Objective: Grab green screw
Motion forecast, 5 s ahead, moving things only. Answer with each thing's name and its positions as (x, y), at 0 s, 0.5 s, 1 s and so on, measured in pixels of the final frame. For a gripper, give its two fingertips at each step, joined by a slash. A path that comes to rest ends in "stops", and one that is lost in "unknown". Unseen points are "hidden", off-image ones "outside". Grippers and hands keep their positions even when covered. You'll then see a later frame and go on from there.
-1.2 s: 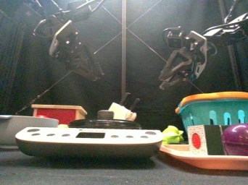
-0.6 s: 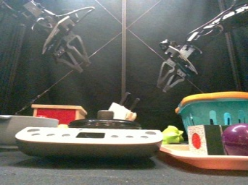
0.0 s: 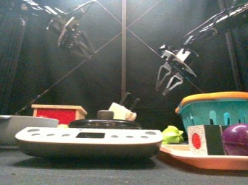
robot's left gripper: (89, 55)/(94, 50) (98, 70)/(103, 67) (91, 68)/(95, 64) (85, 68)/(87, 63) (83, 71)/(85, 66) (83, 72)/(85, 67) (83, 73)/(85, 68) stops
robot's right gripper: (156, 84)/(166, 91) (157, 90)/(167, 95) (156, 92)/(166, 95) (156, 109)/(165, 112) (157, 124)/(167, 125) (158, 129)/(168, 129) (160, 131)/(169, 131) (158, 127)/(168, 127) (158, 129)/(168, 129) (159, 134)/(169, 134) (160, 134)/(168, 134)

